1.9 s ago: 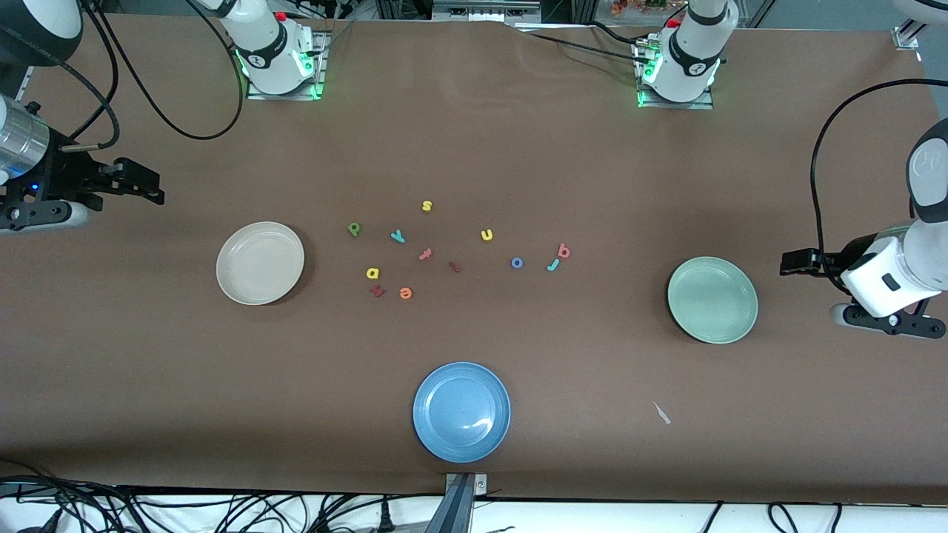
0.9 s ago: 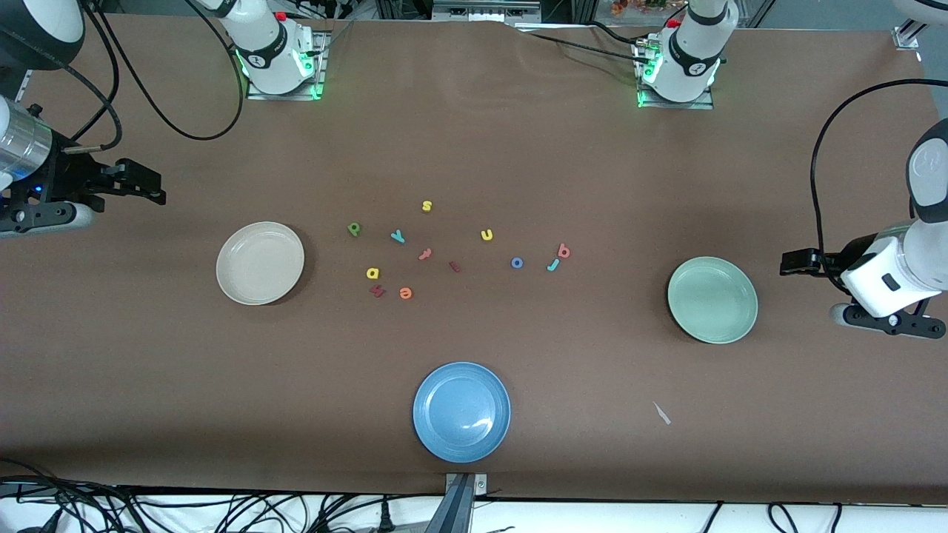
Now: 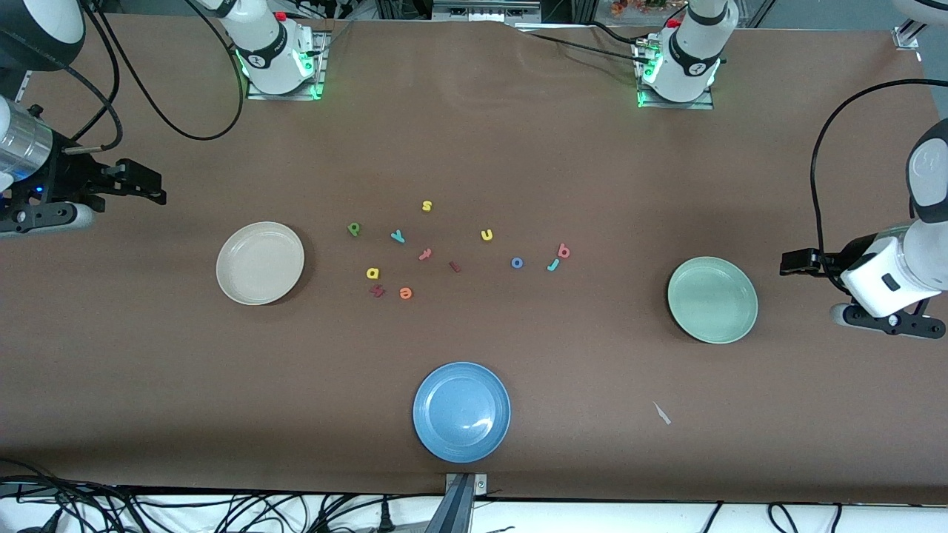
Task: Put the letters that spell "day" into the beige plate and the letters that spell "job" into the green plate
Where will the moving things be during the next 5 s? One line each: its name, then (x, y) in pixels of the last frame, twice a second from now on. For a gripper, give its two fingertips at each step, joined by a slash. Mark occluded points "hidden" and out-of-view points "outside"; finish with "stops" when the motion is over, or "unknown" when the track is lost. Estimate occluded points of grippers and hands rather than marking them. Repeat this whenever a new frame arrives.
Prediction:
robot's left gripper: (784, 269)/(837, 278) (784, 270)/(838, 278) (784, 270)/(838, 279) (784, 270)/(838, 279) (784, 270)/(838, 279) (784, 270)/(838, 279) (784, 270)/(838, 279) (783, 270)/(837, 279) (783, 270)/(837, 279) (783, 270)/(837, 279) (746, 275)/(794, 278)
robot's right gripper: (107, 207)/(162, 200) (107, 207)/(162, 200) (107, 207)/(162, 200) (103, 207)/(159, 200) (109, 209)/(164, 202) (110, 204)/(165, 197) (108, 201)/(162, 194) (108, 194)/(162, 188) (108, 194)/(162, 187) (137, 204)/(191, 195) (167, 219)/(219, 207)

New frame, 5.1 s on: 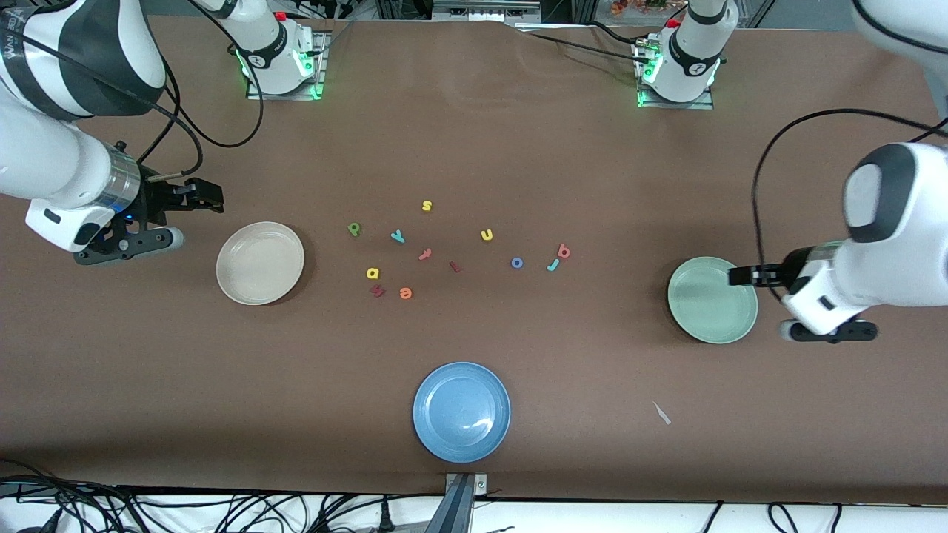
robot's left gripper: (731, 278)/(778, 277) (639, 282)/(681, 273) (570, 272)/(605, 261) (548, 257)/(575, 250) (548, 245)/(572, 239) (549, 246)/(570, 241) (550, 247)/(570, 242) (552, 249)/(568, 245) (553, 250)/(568, 246) (555, 255)/(572, 251) (560, 255)/(571, 252)
robot's right gripper: (167, 219)/(219, 208) (161, 219)/(213, 208) (160, 219)/(212, 208) (166, 223)/(217, 213) (170, 233)/(220, 223) (242, 251)/(285, 238) (294, 246)/(334, 235) (317, 245)/(354, 230) (327, 245)/(361, 230) (329, 239)/(363, 225) (335, 235)/(368, 220)

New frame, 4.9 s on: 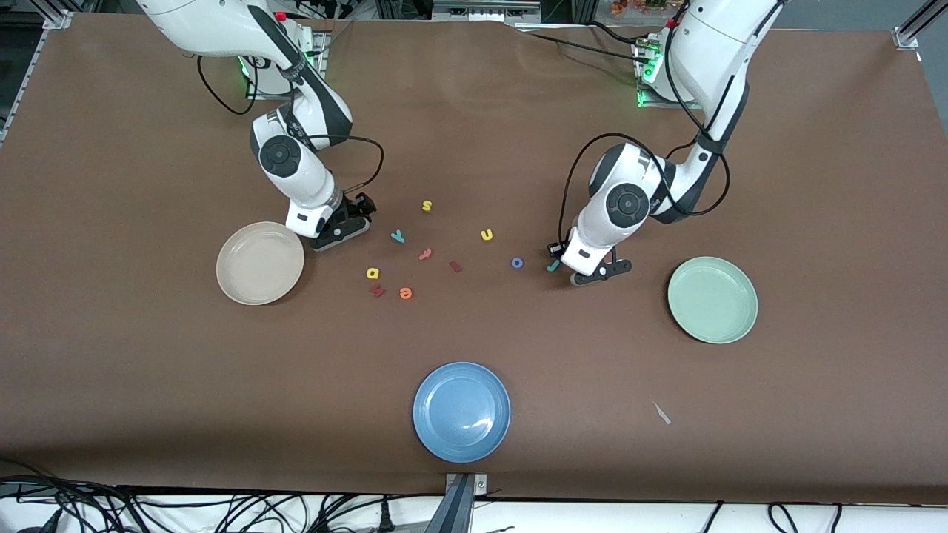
robot's left gripper: (560, 255)/(571, 252) (574, 263)/(585, 260) (685, 268)/(698, 266) (703, 291)/(717, 291) (670, 295)/(708, 288) (564, 279)/(599, 262) (543, 281)/(570, 265) (541, 278)/(565, 264) (541, 275)/(559, 265) (544, 273)/(555, 267) (584, 278)/(597, 271)
robot's right gripper: (335, 235)/(368, 220) (342, 235)/(364, 225) (349, 233)/(360, 228) (318, 238)/(329, 232) (258, 251)/(269, 243) (243, 256)/(268, 239) (269, 263)/(297, 248) (325, 266)/(356, 256) (359, 272)/(388, 265) (365, 274)/(389, 269) (371, 275)/(383, 272)

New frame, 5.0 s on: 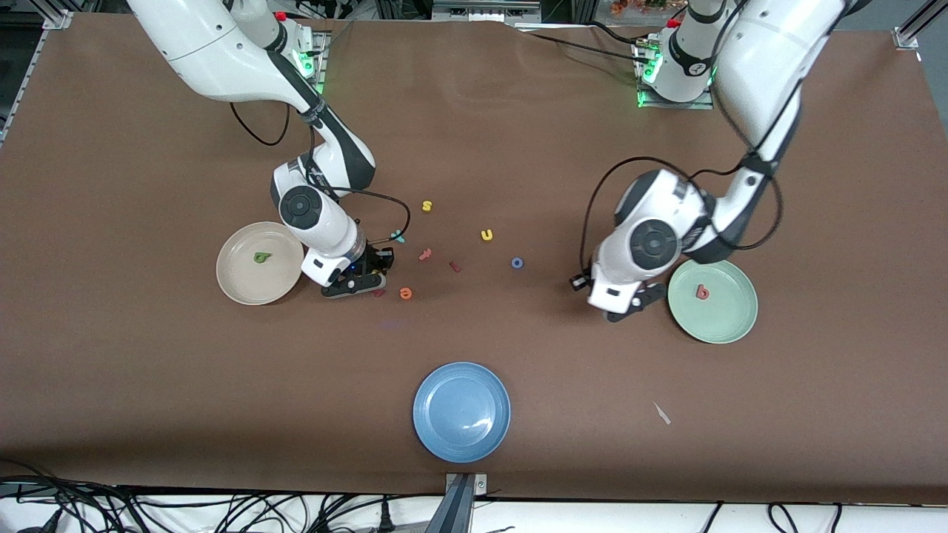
robot's left gripper: (585, 278)/(598, 271) (689, 278)/(704, 274) (716, 285)/(731, 283) (689, 295)/(727, 286) (583, 282)/(617, 263) (525, 281)/(554, 260) (510, 270)/(535, 252) (508, 274)/(528, 259) (513, 272)/(523, 264) stops
robot's right gripper: (371, 275)/(383, 272) (354, 274)/(366, 271) (277, 270)/(290, 264) (262, 268)/(282, 257) (278, 264)/(302, 254) (346, 245)/(371, 239) (387, 234)/(410, 229) (384, 238)/(407, 231) (389, 239)/(412, 232) (397, 238)/(410, 234) (379, 244)/(391, 241)

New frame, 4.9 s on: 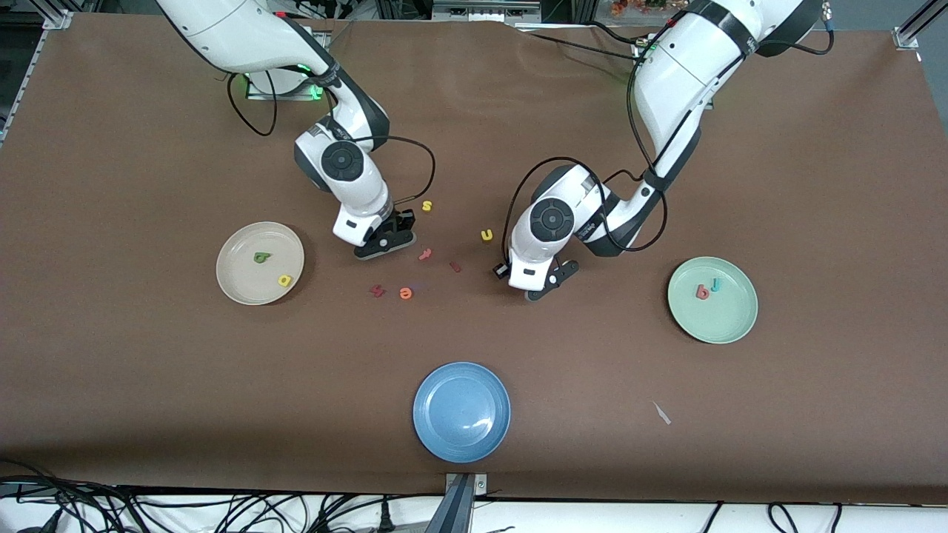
robot's left gripper: (508, 269)/(519, 261) (514, 272)/(522, 266) (612, 284)/(622, 278) (695, 287)/(705, 283) (686, 298)/(711, 289) (731, 294)/(779, 285) (757, 281)/(813, 280) (760, 274)/(817, 281) stops
robot's right gripper: (387, 243)/(398, 239) (308, 257)/(321, 252) (246, 249)/(259, 243) (238, 250)/(272, 235) (217, 246)/(258, 232) (174, 228)/(220, 217) (121, 204)/(176, 193) (107, 194)/(164, 182) (82, 189)/(140, 181) stops

